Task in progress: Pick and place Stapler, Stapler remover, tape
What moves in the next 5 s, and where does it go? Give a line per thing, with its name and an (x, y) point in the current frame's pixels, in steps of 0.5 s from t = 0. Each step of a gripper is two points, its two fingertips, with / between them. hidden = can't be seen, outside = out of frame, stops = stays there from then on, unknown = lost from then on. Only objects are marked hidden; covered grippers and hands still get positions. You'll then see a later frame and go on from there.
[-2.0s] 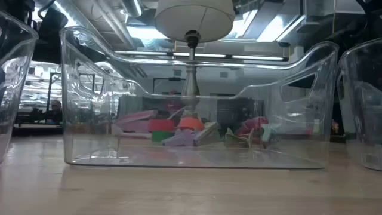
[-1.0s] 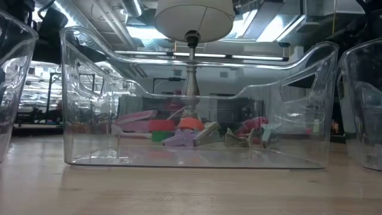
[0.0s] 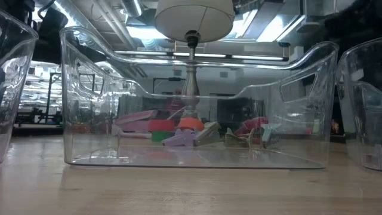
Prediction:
red stapler: (252, 128) (252, 128) (252, 128) (252, 128) (252, 128) (252, 128) (252, 129) (251, 131) (250, 131) (252, 120) (260, 78)
robot's right gripper: (296, 64)/(289, 65) (341, 31)/(317, 36) (326, 14)/(299, 21) (265, 47)/(254, 55) (241, 72)/(242, 78) (247, 91)/(255, 95) (246, 118)/(257, 119) (249, 131)/(259, 131) (247, 140)/(258, 139) (250, 125)/(259, 125) (255, 77)/(263, 80)

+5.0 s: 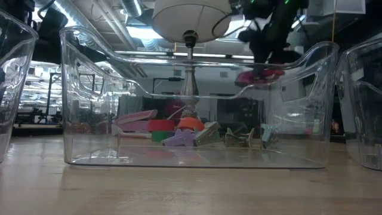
red stapler: (260, 78) (288, 55) (310, 21) (353, 1) hidden (379, 116) (379, 127) (379, 134) stops
robot's right gripper: (255, 77)/(263, 80) (284, 56)/(293, 62) (314, 4)/(322, 19) outside outside outside outside outside outside outside/(289, 12) outside/(229, 3)

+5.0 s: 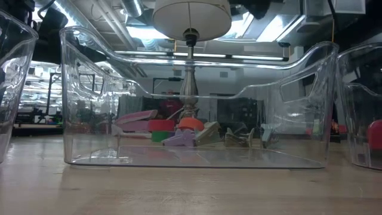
orange tape roll: (190, 125) (190, 125) (190, 125) (190, 125) (190, 125) (190, 125) (191, 125) (191, 117) (191, 97) (201, 57) (226, 18)
robot's right gripper: outside/(229, 3) outside/(196, 12) (182, 47)/(185, 55) (196, 80)/(200, 84) (194, 101)/(197, 105) (186, 116)/(189, 120) (191, 122)/(194, 125) (195, 124)/(195, 124) (193, 100)/(194, 100) (203, 47)/(203, 48) outside/(227, 0)

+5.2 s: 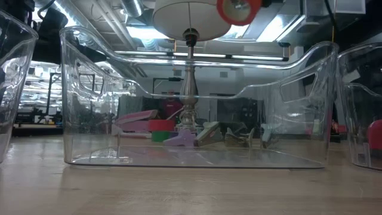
orange tape roll: (239, 6) (240, 28) (240, 85) (241, 119) (236, 140) (233, 142) stops
robot's right gripper: outside outside (241, 69)/(240, 71) (251, 108)/(249, 109) (236, 100)/(232, 106) (172, 17)/(173, 34) (144, 44)/(150, 49) (129, 45)/(136, 51) (114, 16)/(122, 26) (135, 53)/(143, 58) (152, 106)/(155, 105)

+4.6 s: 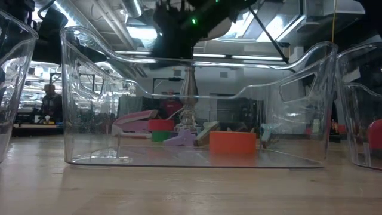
red-pink tape roll: (161, 125) (163, 125) (166, 124) (158, 88) (137, 44) (171, 31) (214, 57) (227, 86) (230, 104) (208, 123) (200, 129)
robot's right gripper: (144, 67)/(151, 70) (153, 115)/(157, 114) (161, 126)/(163, 125) (157, 91)/(157, 92) (127, 28)/(128, 30) outside/(150, 3) (203, 35)/(204, 37) (221, 76)/(221, 78) (226, 100)/(226, 102) (210, 97)/(214, 104) (186, 64)/(191, 75)

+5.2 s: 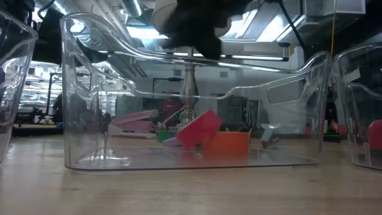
light pink tape roll: hidden hidden hidden hidden hidden hidden hidden (159, 67) (152, 42) (207, 64) (224, 104)
robot's right gripper: (159, 36)/(163, 48) (145, 29)/(150, 36) (178, 82)/(184, 85) (187, 120)/(192, 121) (198, 127)/(203, 127) (202, 138)/(206, 137) (199, 141)/(200, 141) (164, 91)/(166, 92) (134, 34)/(136, 38) (197, 65)/(198, 68) (224, 113)/(227, 115)

